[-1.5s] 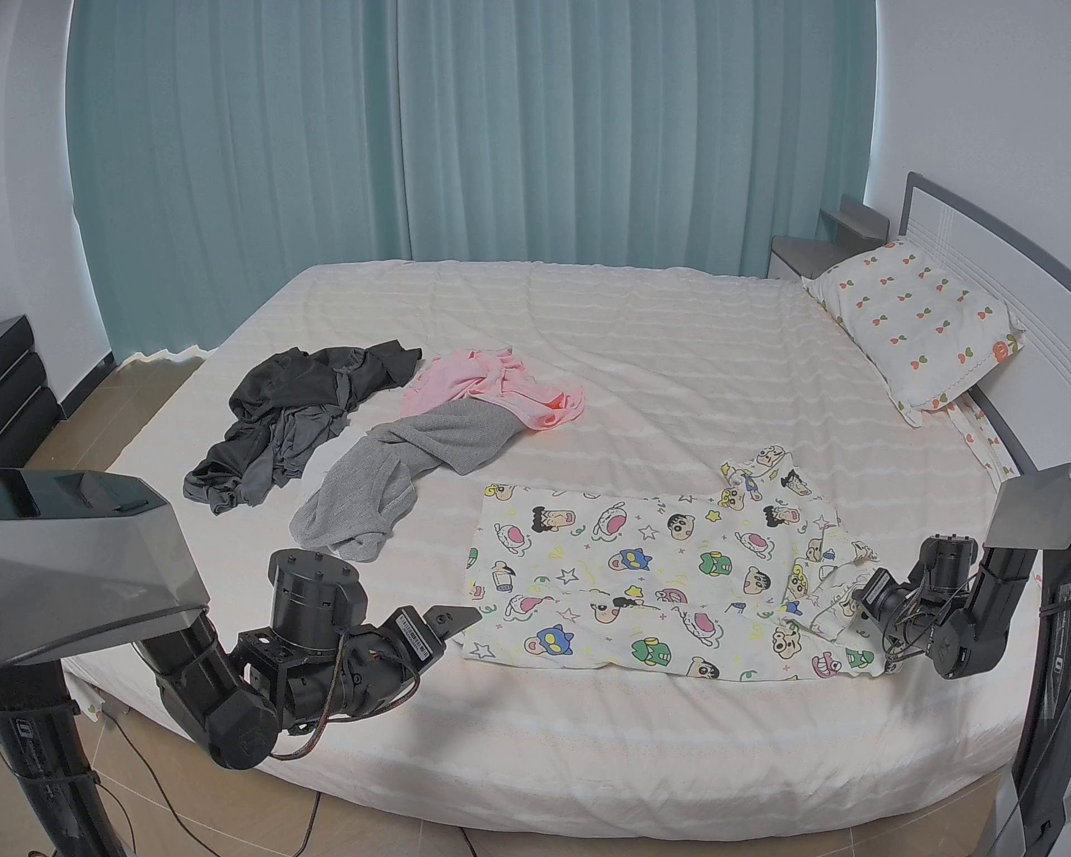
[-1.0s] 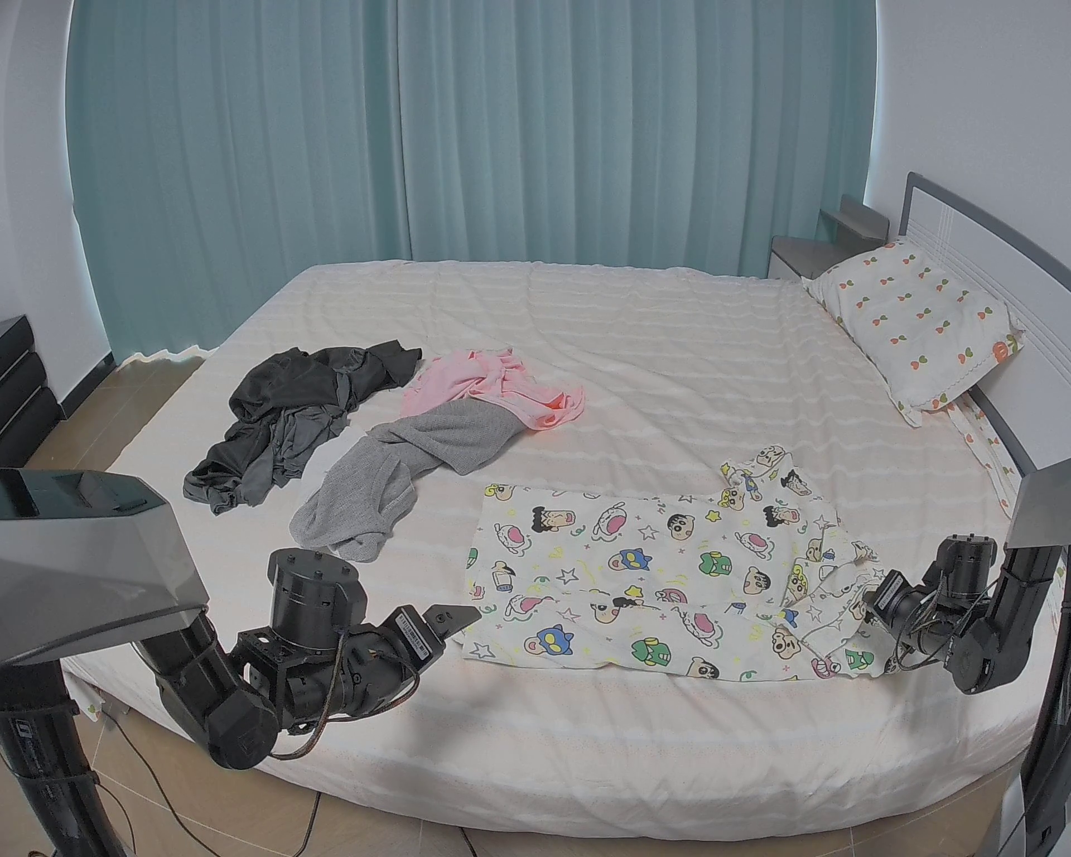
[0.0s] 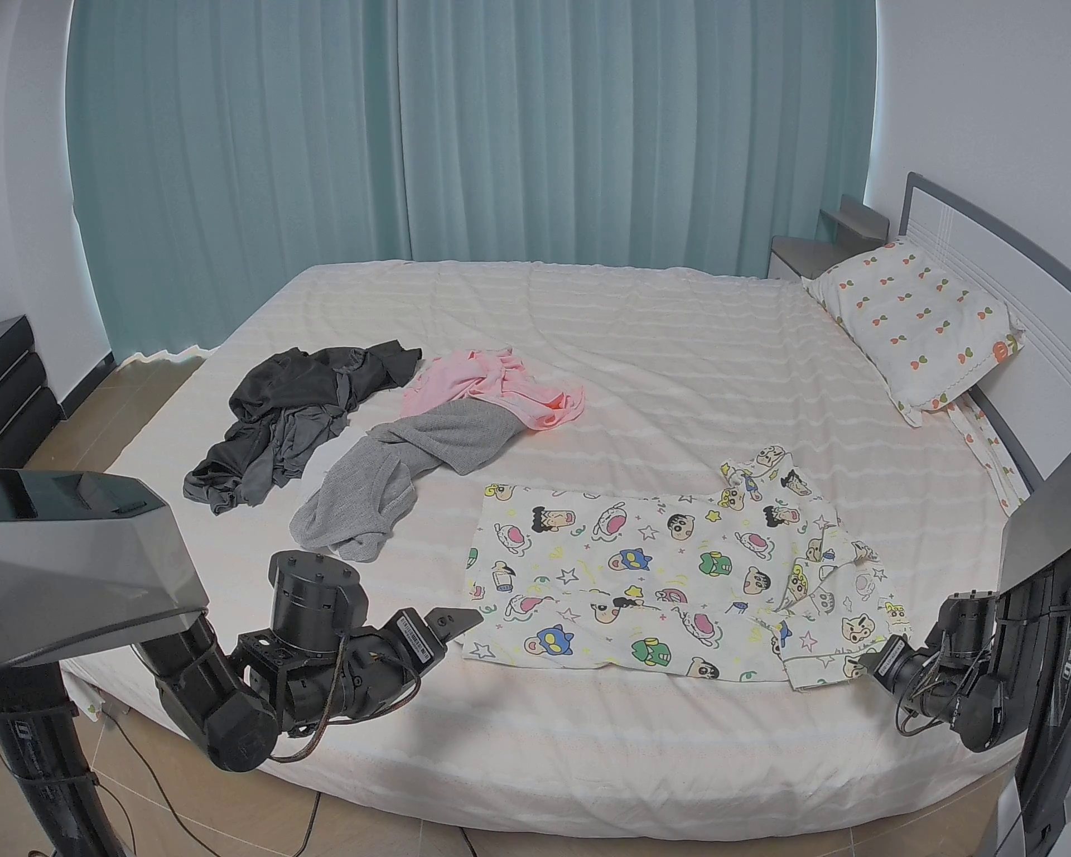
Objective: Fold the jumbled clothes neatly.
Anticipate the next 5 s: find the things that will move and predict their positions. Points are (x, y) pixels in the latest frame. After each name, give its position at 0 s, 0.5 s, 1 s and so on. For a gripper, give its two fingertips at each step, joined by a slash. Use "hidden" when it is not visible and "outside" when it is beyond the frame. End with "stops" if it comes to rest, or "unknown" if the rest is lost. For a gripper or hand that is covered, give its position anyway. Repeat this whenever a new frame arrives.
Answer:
white cartoon-print pajama shirt: (676, 583) (678, 596) (680, 610) (675, 622) (659, 634) (642, 645) (636, 657) (635, 675) stops
robot's left gripper: (419, 670)/(476, 620) (421, 669)/(477, 616) (436, 670)/(492, 619) (438, 675)/(496, 626) (441, 676)/(499, 627) (440, 675)/(498, 626) (440, 660)/(496, 610) (438, 665)/(494, 616) (391, 638)/(456, 610) (377, 579)/(440, 573) (399, 588)/(460, 586)
robot's right gripper: (859, 657)/(878, 676) (864, 598)/(901, 638) (844, 542)/(881, 582) (843, 545)/(879, 584) (840, 548)/(876, 587) (838, 550)/(875, 589) (836, 555)/(873, 593) (835, 556)/(872, 595) (833, 558)/(870, 597) stops

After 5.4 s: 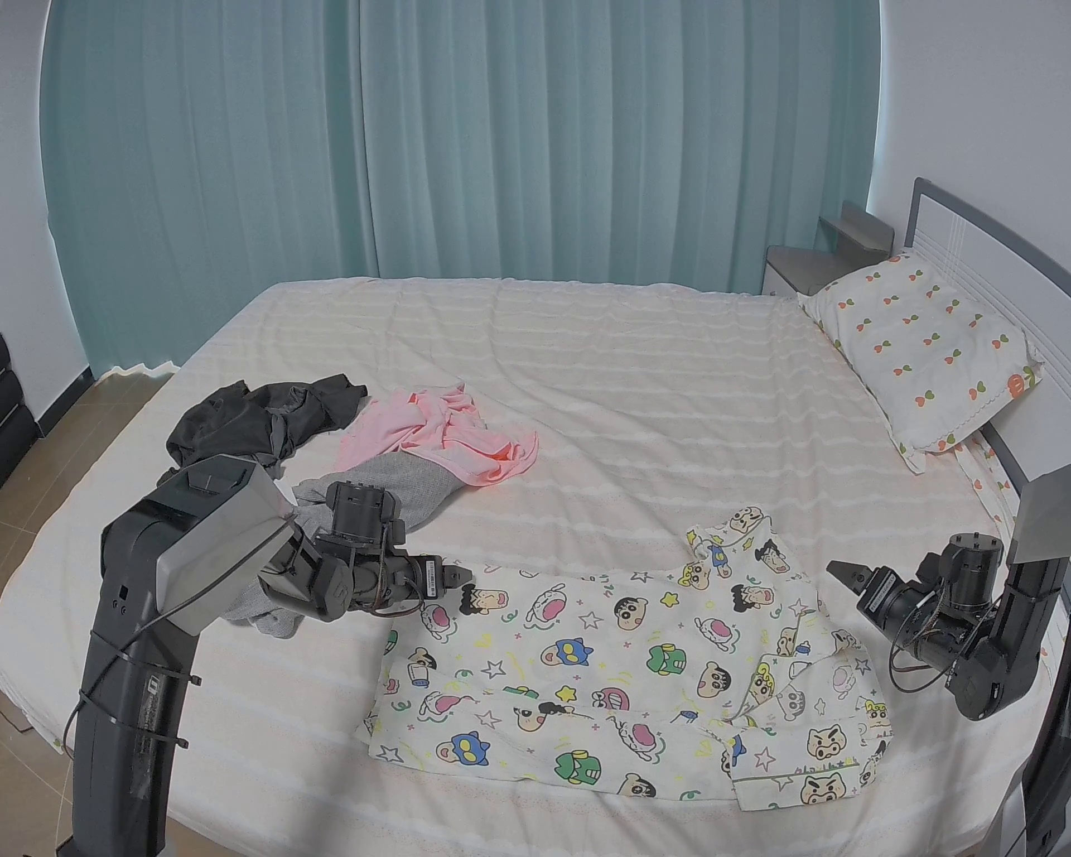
robot's left gripper: (404, 578)/(467, 577) (431, 578)/(455, 577) (427, 573)/(430, 573) (426, 560)/(429, 560) (431, 558)/(434, 558) (431, 562)/(434, 562) (420, 563)/(423, 563) (419, 564)/(422, 563) (416, 555)/(419, 554) (411, 548)/(414, 547) (404, 558)/(408, 558)
robot's right gripper: (831, 567)/(869, 604) (831, 566)/(869, 604) (826, 568)/(864, 606) (790, 524)/(833, 558) (760, 533)/(806, 556) (746, 545)/(790, 563) (744, 545)/(783, 562) (762, 555)/(764, 556) (782, 543)/(783, 544) (787, 528)/(788, 529) (801, 540)/(802, 541)

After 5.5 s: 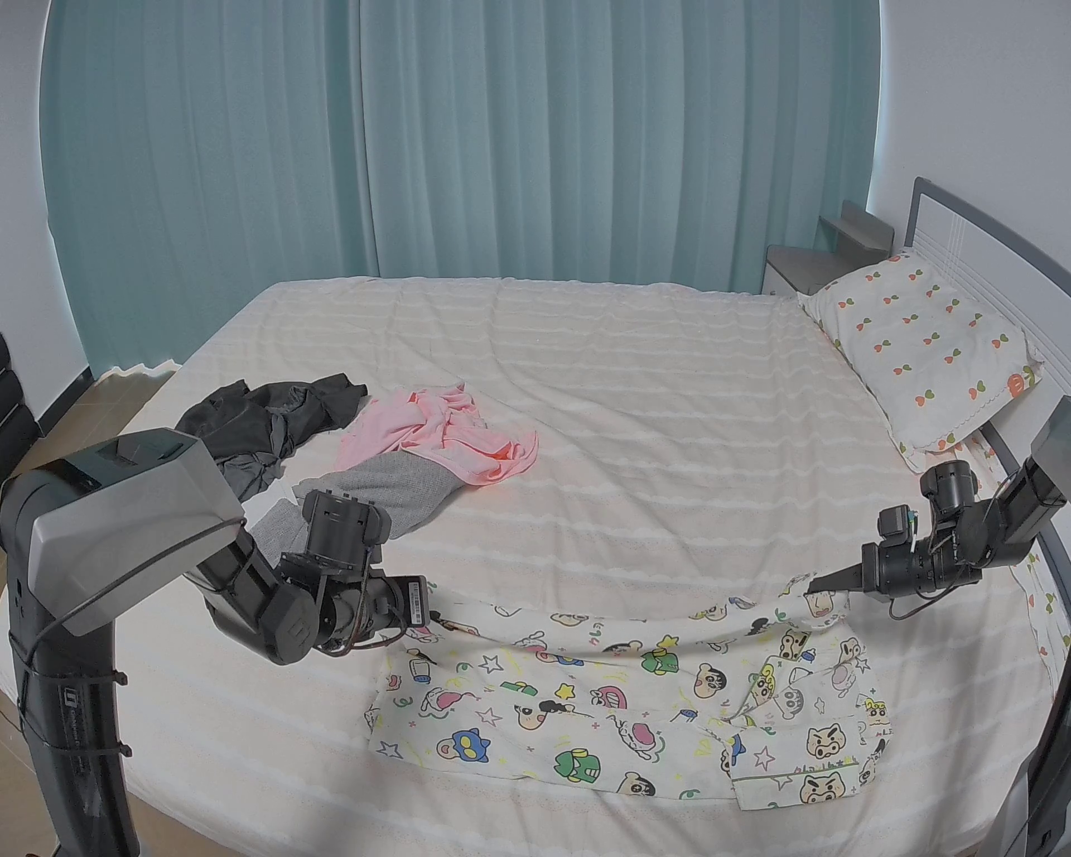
robot's left gripper: (407, 601)/(410, 601) (413, 645)/(417, 645) (414, 668)/(417, 669) (386, 677)/(446, 682) (362, 659)/(436, 648) (345, 645)/(398, 594) (372, 673)/(433, 627) (372, 679)/(440, 642) (376, 670)/(442, 638) (402, 651)/(406, 649) (423, 599)/(426, 598)
robot's right gripper: (812, 590)/(813, 591) (813, 647)/(814, 647) (819, 674)/(820, 673) (820, 692)/(842, 685) (837, 684)/(875, 674) (840, 648)/(871, 658) (844, 638)/(870, 650) (844, 642)/(870, 652) stops

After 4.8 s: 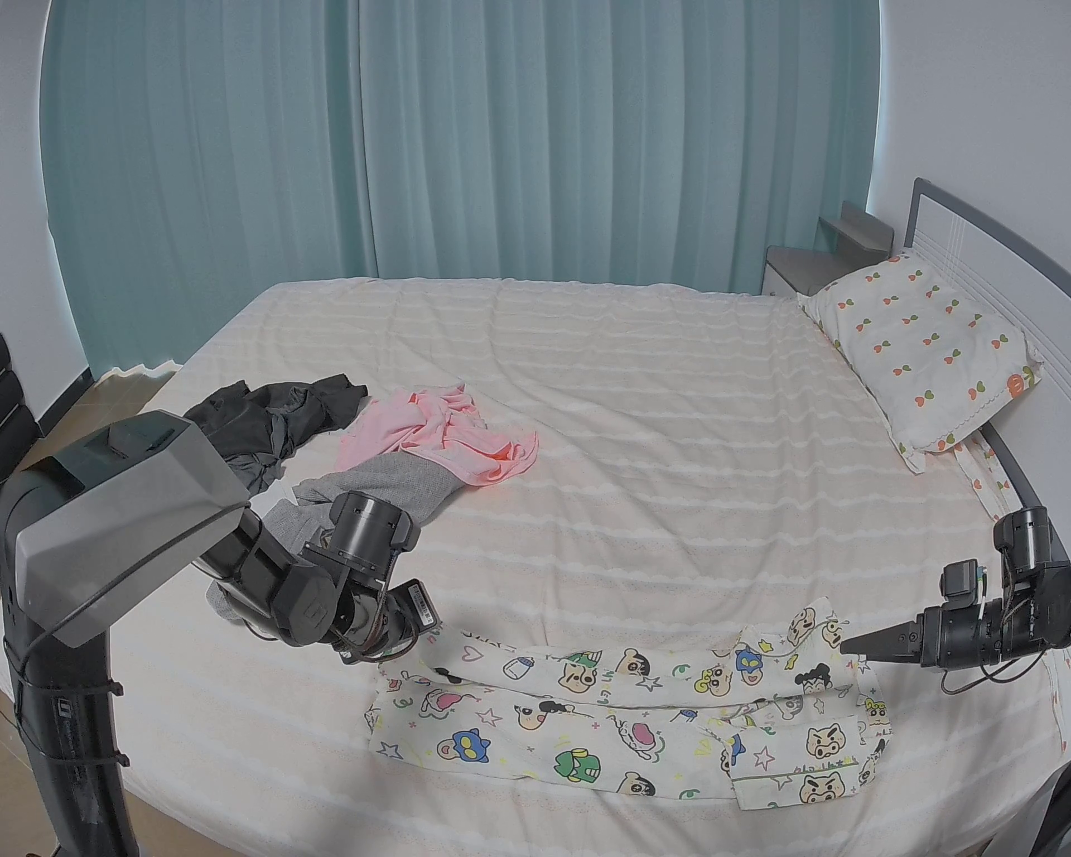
robot's left gripper: (410, 625)/(414, 623) (430, 566)/(434, 566) (421, 613)/(424, 613) (411, 662)/(414, 662) (369, 676)/(441, 679) (390, 662)/(452, 621) (388, 649)/(435, 599) (380, 681)/(424, 631) stops
robot's right gripper: (843, 647)/(868, 656) (843, 647)/(869, 656) (843, 647)/(869, 656) (842, 650)/(868, 658) (842, 651)/(868, 660) (841, 647)/(868, 656) (812, 612)/(848, 628) (759, 630)/(808, 641) (787, 653)/(837, 663) (779, 641)/(833, 648) (756, 663)/(814, 664)

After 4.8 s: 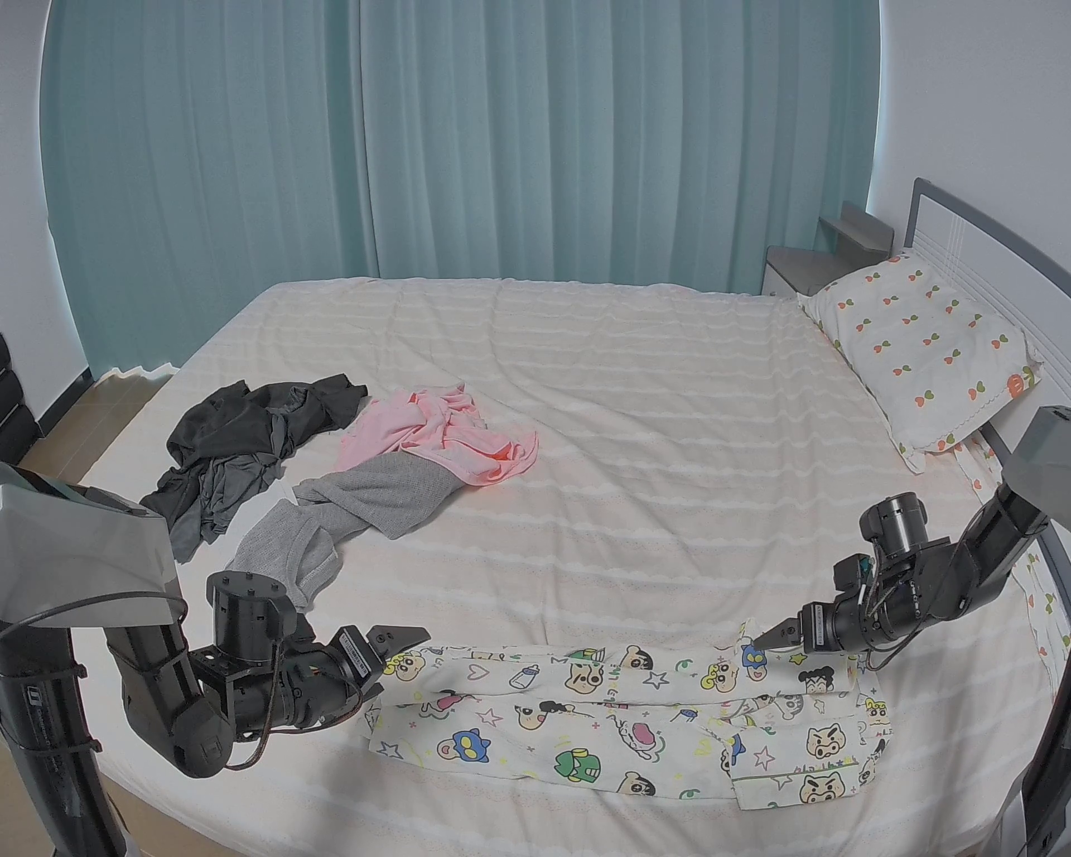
robot's left gripper: (380, 686)/(425, 637) (380, 687)/(426, 638) (380, 687)/(426, 638) (380, 689)/(425, 640) (380, 689)/(425, 640) (380, 689)/(425, 640) (380, 689)/(425, 640) (381, 690)/(427, 638) (373, 703)/(432, 649) (352, 656)/(422, 630) (376, 654)/(445, 647)
robot's right gripper: (756, 646)/(813, 648) (762, 666)/(819, 668) (825, 671)/(876, 672) (813, 668)/(861, 664) (834, 672)/(836, 672) (849, 689)/(851, 689) (856, 702)/(858, 702) (844, 695)/(890, 697) (878, 677)/(920, 680) (881, 683)/(920, 684) (878, 688)/(915, 689)

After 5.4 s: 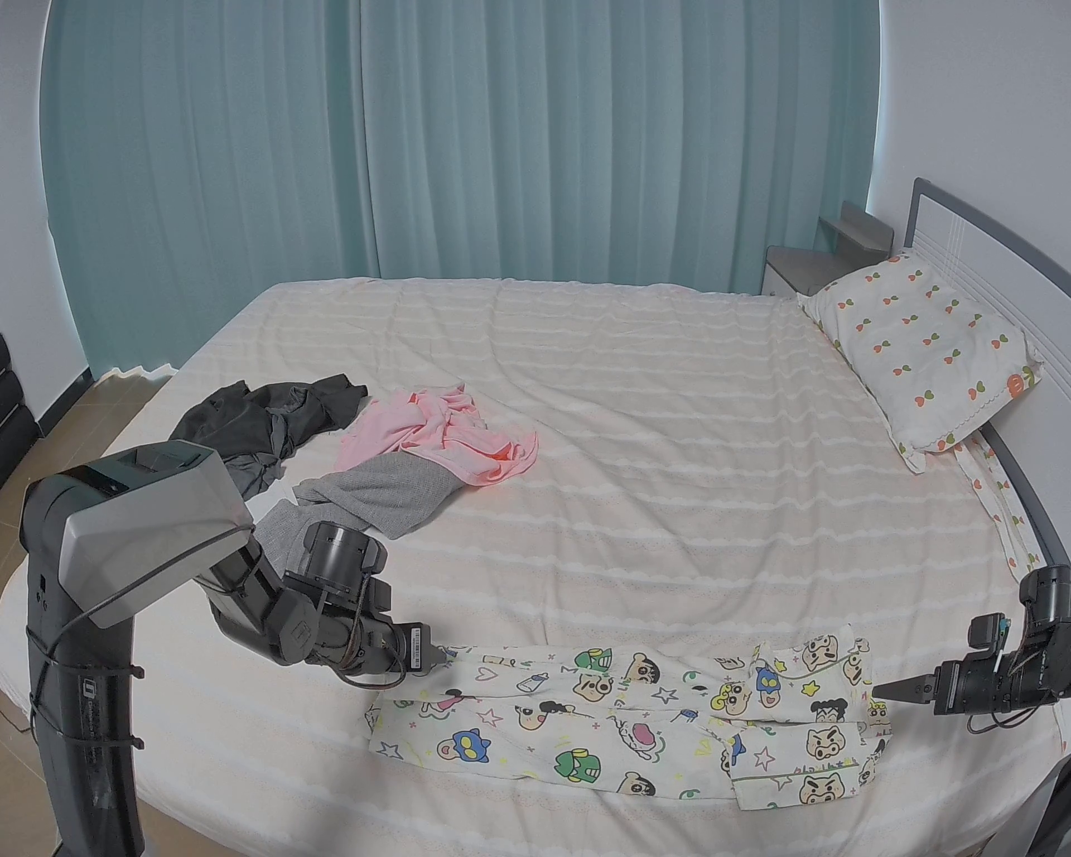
white cartoon-print pajama shirt: (638, 721) (634, 716) (629, 706) (624, 700) (629, 710) (634, 720) stops
robot's left gripper: (418, 662)/(436, 661) (433, 618)/(436, 618) (442, 575)/(445, 575) (446, 557)/(449, 558) (433, 596)/(436, 598) (415, 650)/(436, 664) (371, 680)/(435, 709) (383, 689)/(450, 697) (358, 662)/(429, 663) (377, 666)/(449, 674) (380, 675)/(452, 691)
robot's right gripper: (875, 691)/(912, 693) (873, 695)/(910, 697) (873, 696)/(910, 698) (872, 696)/(910, 698) (872, 700)/(909, 701) (870, 704)/(907, 705) (873, 713)/(909, 716) stops

